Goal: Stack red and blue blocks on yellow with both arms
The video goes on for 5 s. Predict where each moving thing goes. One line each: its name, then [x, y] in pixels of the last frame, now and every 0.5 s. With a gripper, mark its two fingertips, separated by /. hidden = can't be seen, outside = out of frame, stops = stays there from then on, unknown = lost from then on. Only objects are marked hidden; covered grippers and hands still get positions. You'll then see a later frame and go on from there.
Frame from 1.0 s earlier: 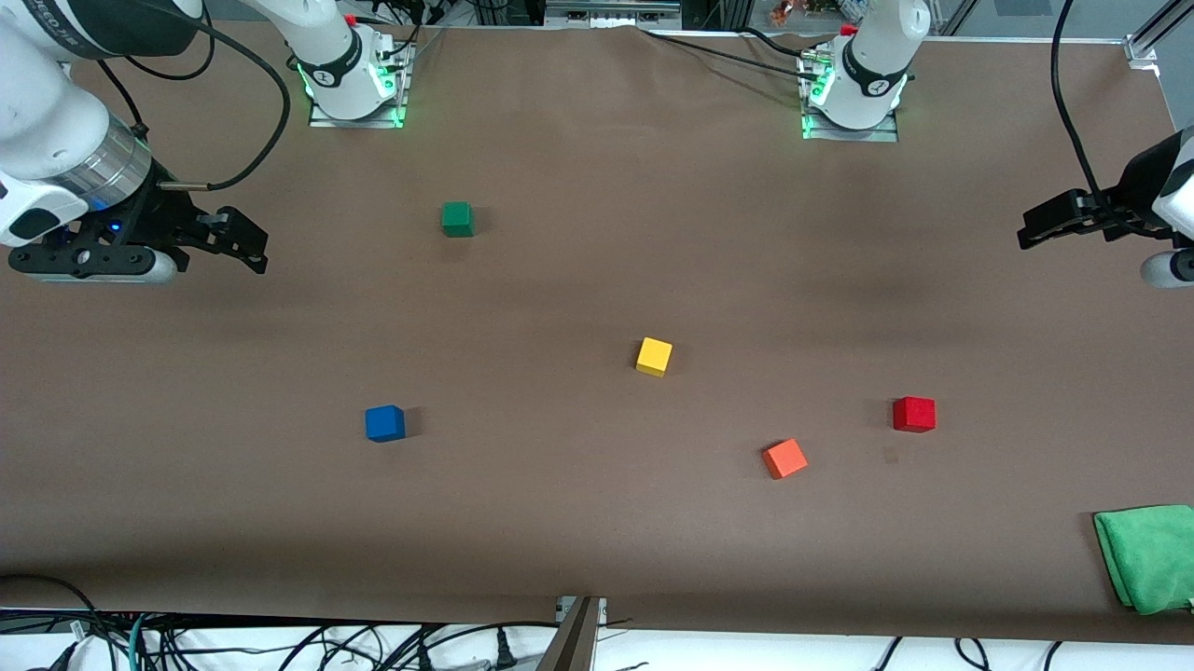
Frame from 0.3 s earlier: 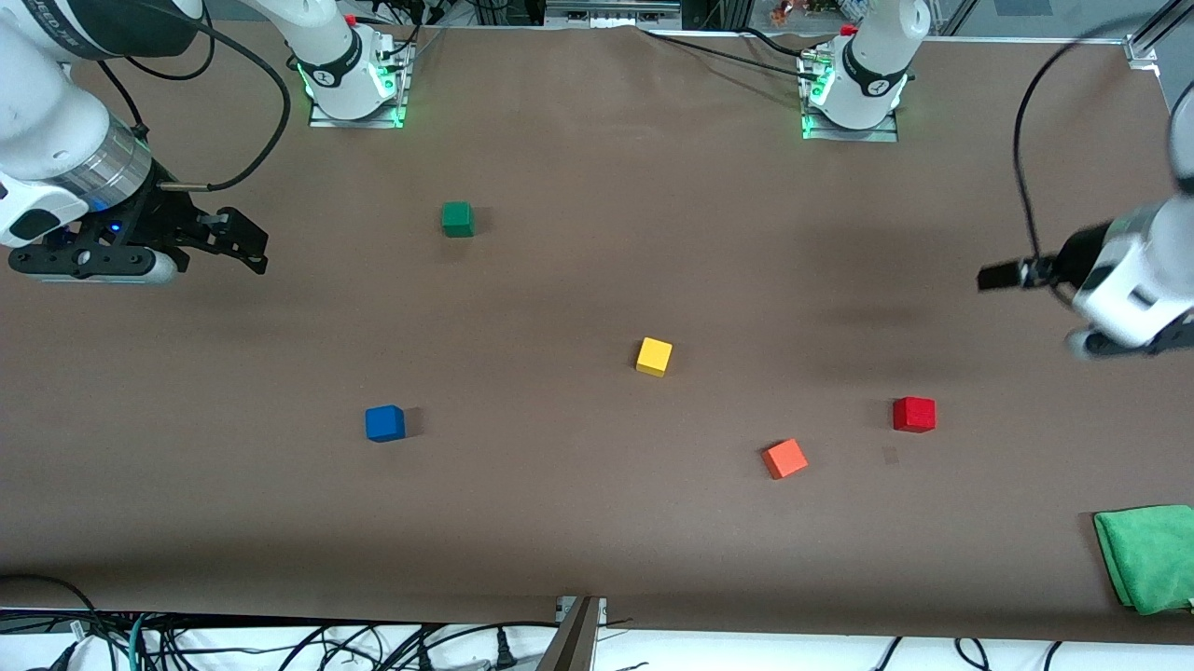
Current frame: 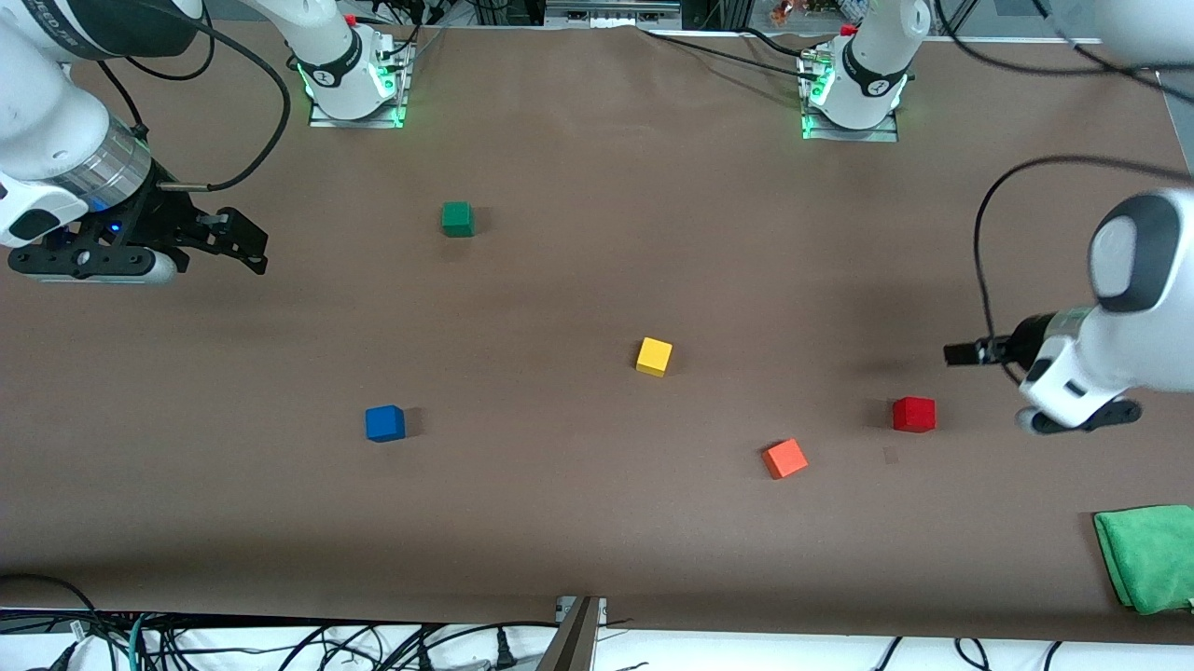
red block: [912, 414] [912, 415] [910, 416] [908, 417] [905, 418] [888, 417] [779, 386] [717, 363] [664, 345] stops
blue block: [384, 423] [384, 423] [384, 423] [384, 423] [384, 423] [385, 423] [391, 416] [395, 397] [429, 382] [449, 388] [467, 390]
robot's left gripper: [947, 354]/[1007, 345] [893, 410]/[944, 406] [889, 409]/[939, 408] [894, 410]/[943, 410] [894, 412]/[939, 412] [880, 413]/[909, 413] [758, 373]/[790, 377] [653, 323]/[683, 332] [647, 333]/[676, 343] [641, 333]/[669, 344] [634, 336]/[683, 353]
robot's right gripper: [188, 266]/[259, 269] [187, 276]/[258, 278] [203, 304]/[273, 306] [271, 351]/[333, 347] [340, 408]/[392, 400] [364, 423]/[406, 415] [370, 415]/[398, 410] [342, 391]/[374, 386] [412, 378]/[445, 379] [432, 384]/[465, 387] [449, 383]/[481, 388]

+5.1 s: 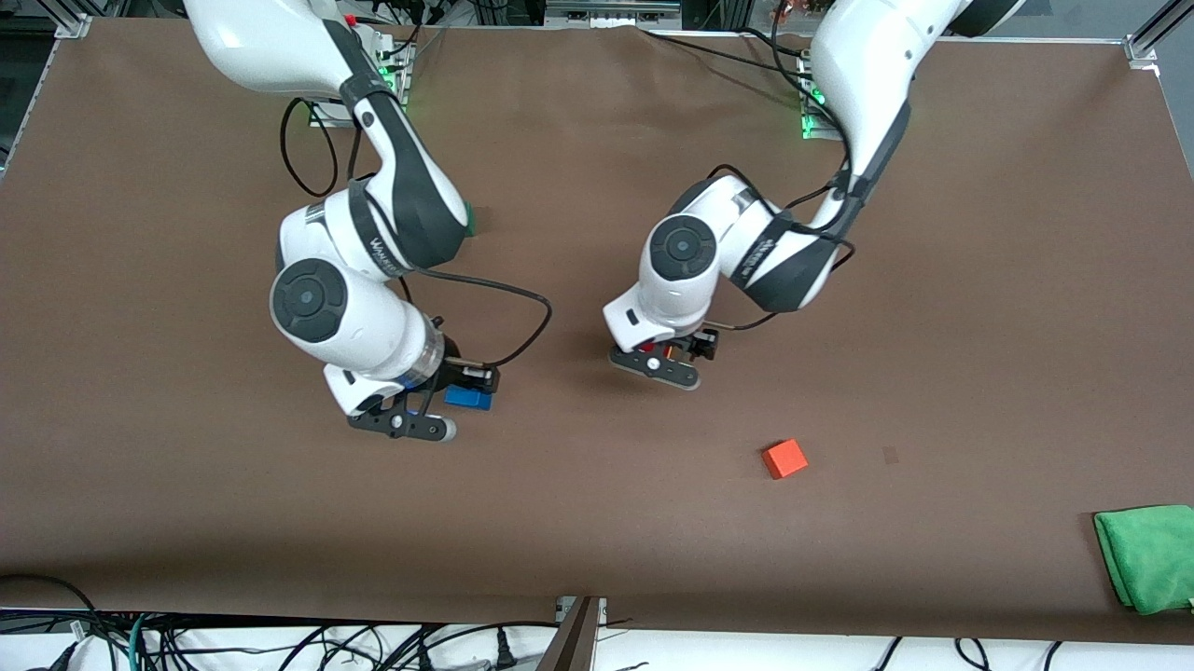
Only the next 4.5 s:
blue block: [470, 390] [567, 359] [626, 338] [650, 334] stops
robot's left gripper: [638, 338]/[689, 354] [776, 375]/[842, 376] [933, 331]/[1007, 323] [1031, 260]/[1113, 254] [1025, 260]/[1104, 253] [1032, 262]/[1111, 255] [1034, 262]/[1112, 255] stops
robot's right gripper: [454, 382]/[486, 387] [557, 349]/[586, 362] [628, 315]/[655, 330] [643, 324]/[668, 339] [646, 329]/[671, 344] [643, 328]/[676, 347] [621, 325]/[665, 354] [457, 324]/[513, 352] [234, 275]/[297, 283] [162, 239]/[230, 240]

